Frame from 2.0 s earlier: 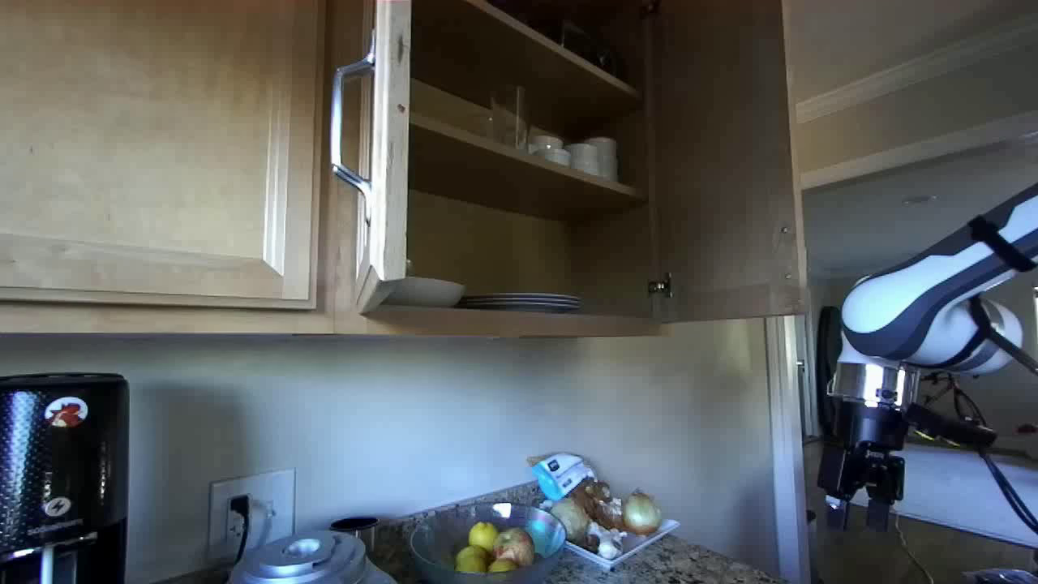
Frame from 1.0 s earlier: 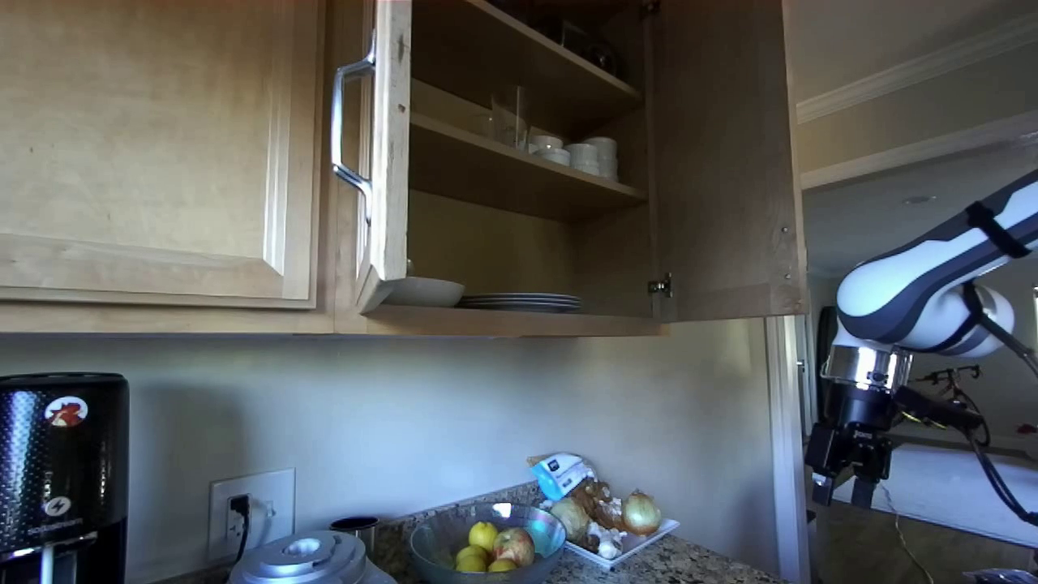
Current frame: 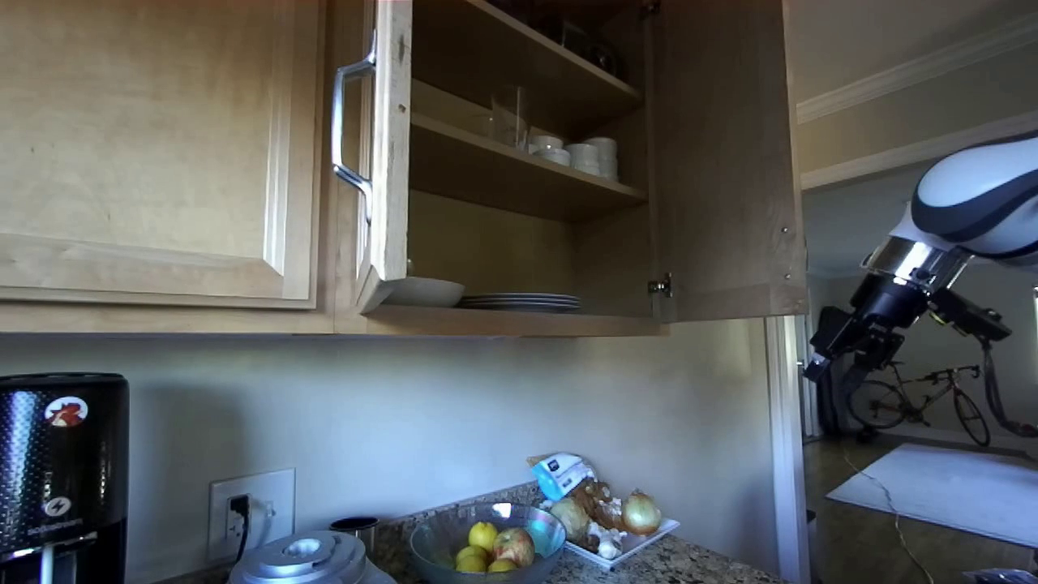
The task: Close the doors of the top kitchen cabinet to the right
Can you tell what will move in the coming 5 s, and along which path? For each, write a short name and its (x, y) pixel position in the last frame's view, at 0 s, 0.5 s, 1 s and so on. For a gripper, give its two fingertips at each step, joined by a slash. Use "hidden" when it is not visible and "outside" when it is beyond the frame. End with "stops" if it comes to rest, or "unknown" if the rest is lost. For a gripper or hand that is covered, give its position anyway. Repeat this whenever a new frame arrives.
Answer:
wooden cabinet door with metal handle: (727, 159) (727, 159) (727, 159) (726, 159) (725, 159) (690, 159) (671, 159) (654, 159) (637, 159) (633, 159) (629, 159)
gripper: (845, 388)/(813, 380) (852, 326)/(823, 317) (882, 268)/(855, 257) (829, 283)/(797, 273) (790, 295)/(758, 284) (733, 300)/(705, 283) (681, 307)/(658, 284) (732, 376)/(706, 354) (741, 404)/(717, 385) (729, 399)/(714, 384) (726, 397)/(712, 383)

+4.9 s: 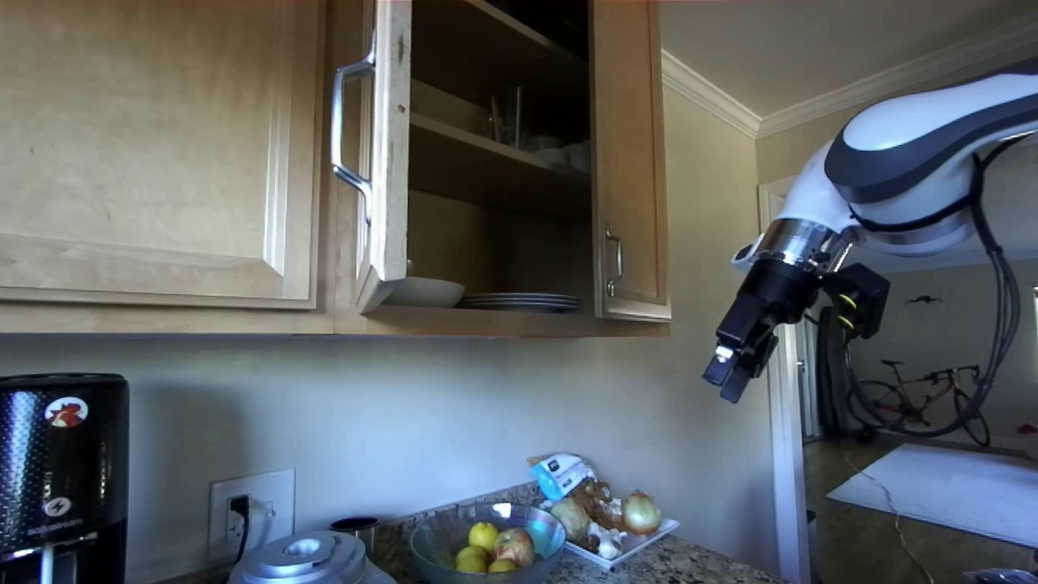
gripper: (727, 399)/(713, 384) (723, 367)/(718, 352) (727, 307)/(745, 287) (708, 278)/(736, 258) (698, 267)/(722, 247) (689, 257)/(709, 236) (672, 237)/(695, 215) (606, 243)/(616, 222) (585, 243)/(590, 222) (576, 246)/(582, 226) (524, 217)/(518, 180)

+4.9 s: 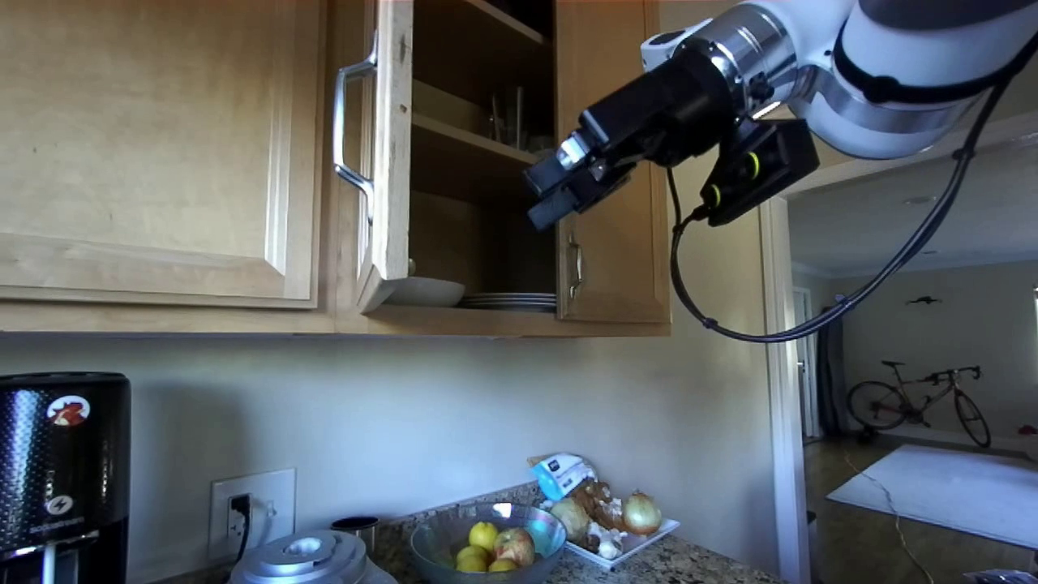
wooden cabinet door with metal handle: (383, 151) (383, 151) (383, 151) (388, 151) (415, 149) (472, 151) (495, 154) stops
gripper: (531, 221)/(530, 187) (478, 207)/(453, 145) (444, 177)/(397, 102) (426, 180)/(368, 112) (452, 181)/(401, 123) (563, 202)/(531, 163) (635, 233)/(603, 210) (654, 247)/(620, 230) (667, 295)/(634, 282) (686, 328)/(668, 305) (606, 278)/(596, 268)

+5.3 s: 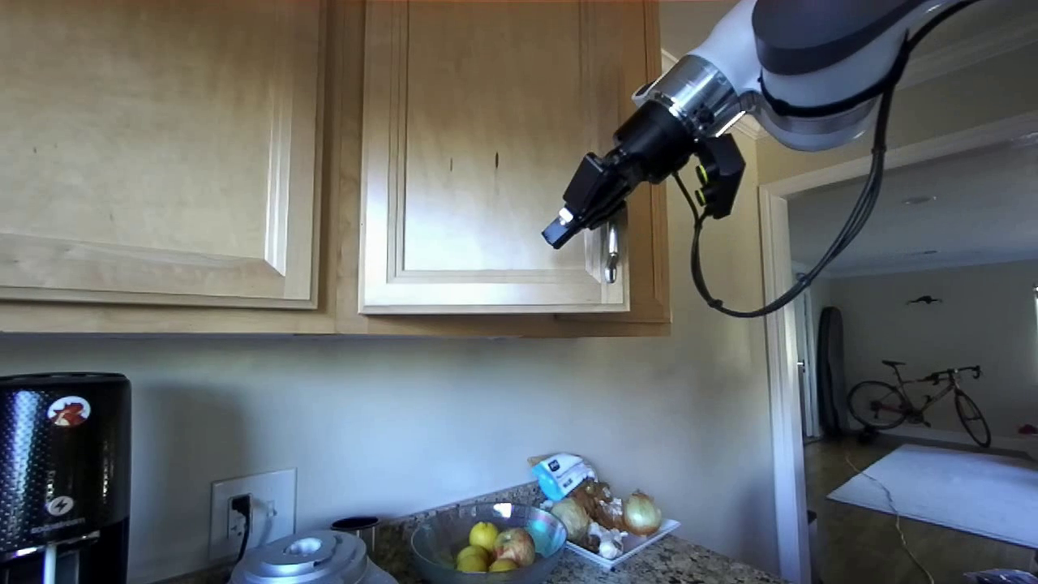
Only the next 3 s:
wooden cabinet door with metal handle: (493, 156) (488, 157) (477, 157) (470, 158) stops
gripper: (552, 244)/(548, 241) (541, 202)/(540, 202) (541, 226)/(540, 226) (536, 241)/(536, 241) (531, 260)/(531, 260) (590, 311)/(589, 306) (653, 379)/(647, 363)

